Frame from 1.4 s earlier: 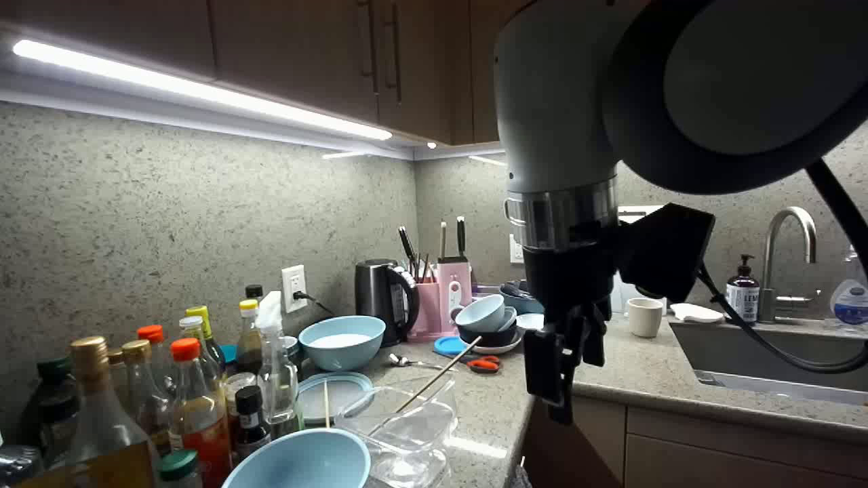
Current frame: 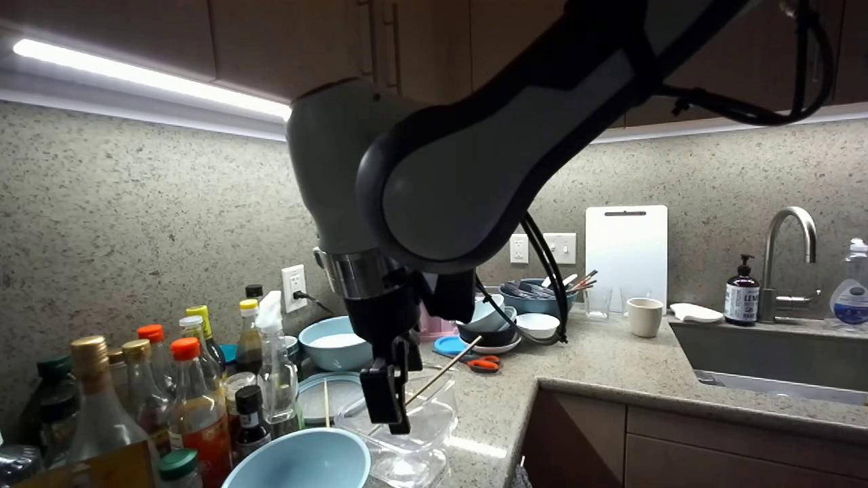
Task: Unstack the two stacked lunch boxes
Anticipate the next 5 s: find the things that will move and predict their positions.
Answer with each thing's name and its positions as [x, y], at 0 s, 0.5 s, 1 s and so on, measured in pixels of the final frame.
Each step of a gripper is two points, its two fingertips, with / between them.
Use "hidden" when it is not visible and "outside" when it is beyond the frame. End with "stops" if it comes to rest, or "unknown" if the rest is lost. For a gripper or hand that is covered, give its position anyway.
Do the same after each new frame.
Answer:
clear plastic lunch box: [399, 412] [399, 412] [399, 412] [399, 412] [396, 407] [390, 387] [399, 369] [432, 358] [464, 347] [483, 344] [481, 348]
wooden chopsticks: [425, 386] [425, 386] [425, 386] [425, 386] [422, 384] [416, 365] [426, 345] [463, 333] [501, 321] [521, 316] [513, 320]
black robot gripper: [400, 432]/[414, 371] [411, 427]/[424, 371] [415, 430]/[425, 378] [416, 449]/[421, 410] [410, 439]/[414, 424] [403, 413]/[407, 405] [412, 392]/[415, 385] [443, 382]/[447, 375] [475, 371]/[478, 366] [497, 366]/[500, 361] [494, 366]/[497, 361]

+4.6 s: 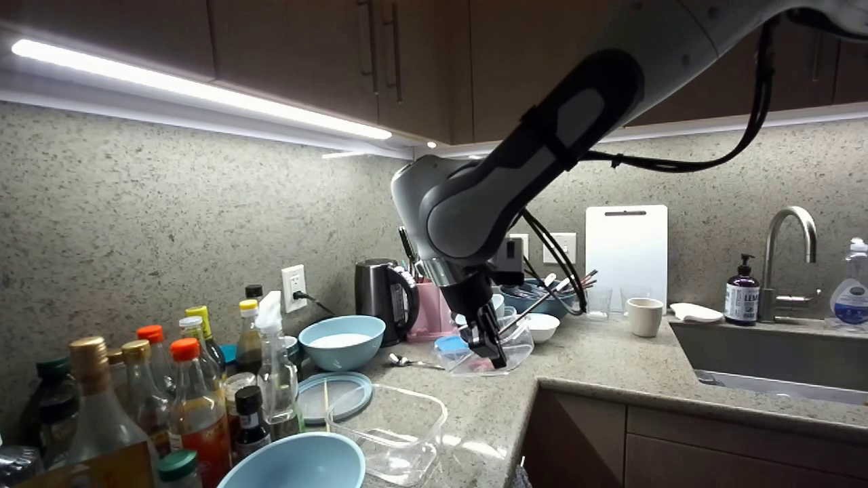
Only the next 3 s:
clear plastic lunch box: [484, 346] [479, 349] [461, 362] [429, 370] [427, 377] [426, 385] [426, 390]
wooden chopsticks: [521, 317] [509, 322] [477, 346] [451, 355] [451, 364] [454, 373] [456, 380]
black robot gripper: [499, 366]/[502, 361] [492, 367]/[495, 361] [473, 380]/[476, 374] [445, 387]/[448, 382] [446, 396]/[450, 387] [449, 404]/[453, 393] [452, 411]/[456, 397]

